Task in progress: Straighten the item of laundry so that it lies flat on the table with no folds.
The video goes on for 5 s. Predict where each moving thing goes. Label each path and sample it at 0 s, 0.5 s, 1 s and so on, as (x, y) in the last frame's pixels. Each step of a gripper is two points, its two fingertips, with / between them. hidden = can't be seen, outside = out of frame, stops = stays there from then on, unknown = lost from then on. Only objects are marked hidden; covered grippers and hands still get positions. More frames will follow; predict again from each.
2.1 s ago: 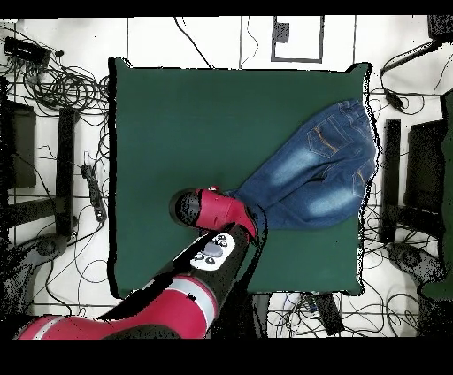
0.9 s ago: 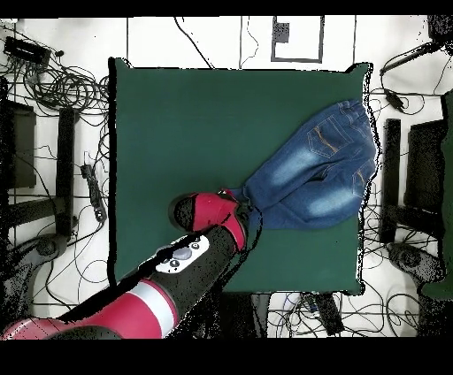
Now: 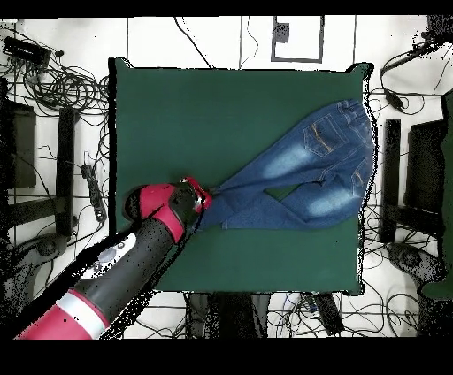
blue denim jeans: (303, 175) (298, 173) (296, 171) (296, 170) stops
gripper: (218, 190)/(218, 190) (214, 179)/(214, 179) (208, 170)/(208, 170) (207, 162)/(207, 162) (207, 160)/(207, 160) (203, 157)/(203, 157) (200, 155)/(200, 155) (186, 144)/(193, 156) (168, 138)/(175, 149) (174, 133)/(181, 146) (203, 138)/(210, 153)

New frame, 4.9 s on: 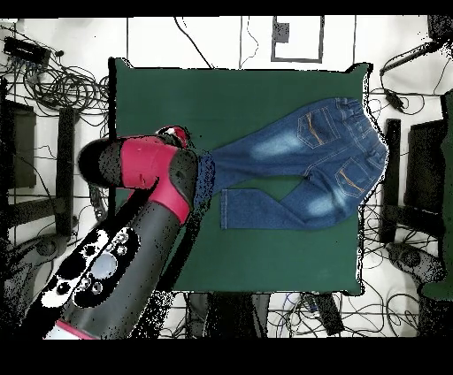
gripper: (202, 137)/(208, 152) (217, 147)/(223, 161) (218, 161)/(223, 174) (220, 171)/(224, 185) (220, 176)/(225, 189) (226, 187)/(230, 200) (235, 199)/(239, 211) (243, 201)/(247, 213) (248, 194)/(253, 206) (249, 190)/(254, 203) (249, 192)/(249, 192)

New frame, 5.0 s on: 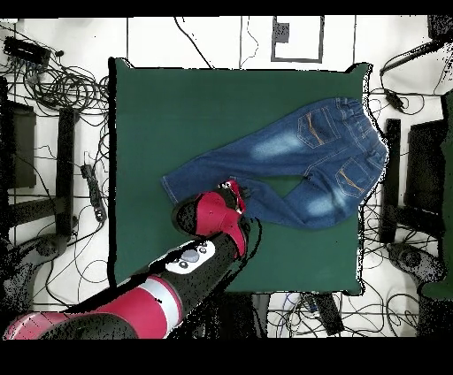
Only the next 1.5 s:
gripper: (249, 192)/(249, 192) (248, 192)/(248, 192) (244, 191)/(244, 191) (229, 194)/(229, 194)

